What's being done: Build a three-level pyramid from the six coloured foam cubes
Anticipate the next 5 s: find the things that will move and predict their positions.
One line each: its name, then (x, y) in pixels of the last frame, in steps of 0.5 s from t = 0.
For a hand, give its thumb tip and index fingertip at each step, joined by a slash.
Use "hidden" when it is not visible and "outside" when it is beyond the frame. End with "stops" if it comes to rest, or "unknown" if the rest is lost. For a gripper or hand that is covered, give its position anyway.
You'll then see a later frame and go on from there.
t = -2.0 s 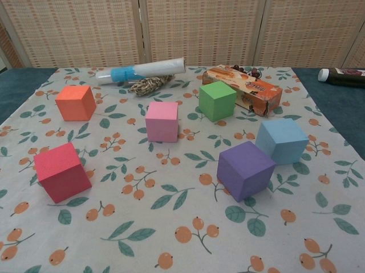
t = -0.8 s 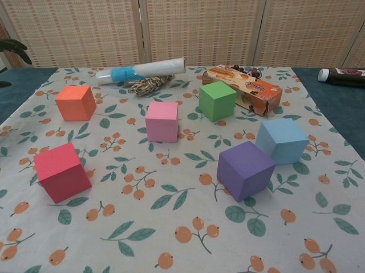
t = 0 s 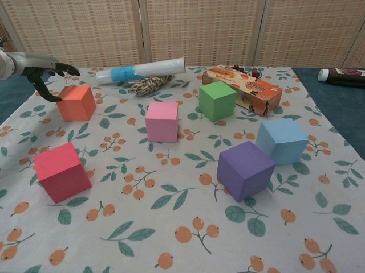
orange foam cube: (76, 103) (76, 103) (87, 97) (109, 109) (119, 112) (126, 116) (128, 121) (128, 121) (128, 122) (130, 119) (132, 120)
left robot hand: (60, 100)/(79, 75) (64, 102)/(77, 86) (73, 97)/(87, 80) (92, 109)/(110, 89) (104, 113)/(120, 93) (114, 117)/(127, 97) (117, 122)/(133, 92) (117, 125)/(137, 94) (120, 126)/(135, 102) (123, 123)/(137, 101) (126, 123)/(139, 101)

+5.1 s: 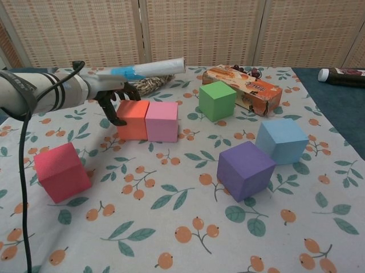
light blue foam cube: (281, 141) (281, 141) (281, 141) (281, 141) (281, 141) (281, 141) (281, 141) (281, 141) (282, 142) (259, 126) (223, 117)
left robot hand: (126, 123)/(140, 101) (128, 125)/(142, 102) (128, 125)/(142, 102) (128, 125)/(142, 102) (129, 124)/(146, 95) (107, 107)/(125, 74) (51, 93)/(72, 58) (13, 104)/(40, 68) (10, 109)/(38, 70) (10, 108)/(39, 69) (9, 108)/(38, 67)
right robot hand: outside outside outside outside outside outside outside (321, 145)/(283, 96) (303, 151)/(273, 113) (275, 136)/(255, 104) (235, 126)/(222, 95)

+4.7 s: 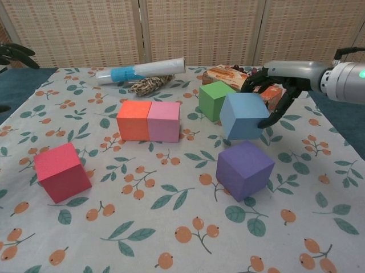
light blue foam cube: (244, 116) (209, 118) (208, 123) stops
green foam cube: (217, 101) (214, 100) (213, 99) (215, 100) (215, 100) (217, 100) (220, 88) (279, 98) (338, 119) (339, 122) (339, 122)
left robot hand: (10, 107)/(39, 68) (8, 108)/(38, 67) (7, 109)/(37, 67) (1, 105)/(31, 61) (0, 105)/(20, 63) (0, 107)/(11, 65) (0, 106)/(11, 63) (0, 103)/(19, 60) (0, 103)/(21, 60) (0, 104)/(16, 61) (0, 105)/(15, 63)
right robot hand: (258, 126)/(242, 93) (220, 127)/(209, 97) (219, 125)/(205, 98) (236, 115)/(213, 69) (235, 101)/(211, 64) (229, 103)/(211, 74) (229, 95)/(215, 68) (284, 94)/(265, 67) (325, 102)/(297, 70) (285, 111)/(255, 68) (233, 125)/(213, 88)

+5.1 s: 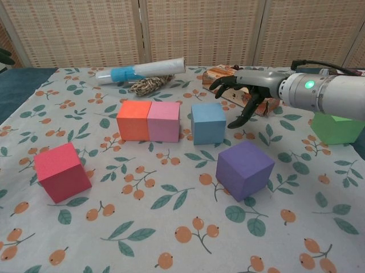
light blue foam cube: (208, 123) (208, 123) (201, 120) (202, 121) (200, 119) (198, 119) (196, 120) (195, 121) (194, 122) stops
right robot hand: (228, 126)/(210, 89) (215, 129)/(202, 101) (205, 127)/(196, 101) (205, 127)/(196, 101) (201, 125)/(194, 99) (197, 124)/(192, 99) (194, 125)/(190, 101) (193, 126)/(189, 102) (192, 126)/(188, 102) stops

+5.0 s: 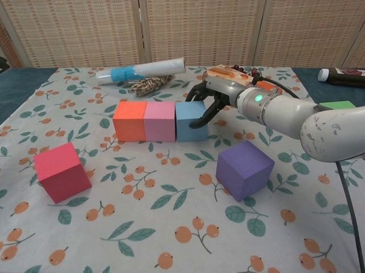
light blue foam cube: (192, 122) (190, 122) (189, 122) (189, 122) (189, 122) (189, 122) (188, 122) (185, 122) stops
left robot hand: (0, 109)/(10, 67) (0, 109)/(10, 67) (0, 109)/(10, 67) (0, 108)/(9, 65) (0, 106)/(10, 61) (0, 107)/(16, 62) (0, 111)/(18, 67) (0, 114)/(15, 69) (3, 125)/(30, 80) (25, 154)/(64, 106) (39, 176)/(79, 128)
right robot hand: (190, 126)/(186, 102) (188, 126)/(184, 102) (186, 127)/(182, 101) (186, 127)/(181, 95) (197, 116)/(189, 77) (216, 111)/(203, 74) (217, 128)/(204, 93) (208, 134)/(196, 99) (225, 104)/(211, 64) (275, 71)/(259, 24) (296, 74)/(279, 27)

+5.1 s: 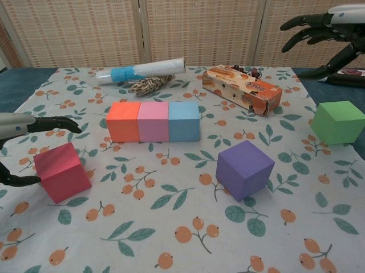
red foam cube: (62, 172) (62, 172) (56, 169) (52, 162) (48, 131) (99, 82) (128, 82) (128, 89) (136, 90) (136, 94) (134, 96)
left robot hand: (40, 179)/(81, 132) (62, 180)/(92, 129) (53, 178)/(79, 131) (47, 170)/(71, 123) (44, 139)/(64, 109) (91, 86)/(117, 62) (120, 85)/(146, 67) (120, 92)/(145, 75) (129, 93)/(155, 76) (129, 96)/(154, 80) (129, 99)/(153, 83)
right robot hand: (298, 76)/(281, 29) (305, 76)/(287, 29) (308, 77)/(291, 31) (310, 78)/(293, 32) (315, 70)/(301, 22) (346, 64)/(331, 10) (364, 65)/(348, 10) (364, 67)/(349, 12) (364, 67)/(351, 13) (364, 69)/(352, 15) (364, 71)/(355, 17)

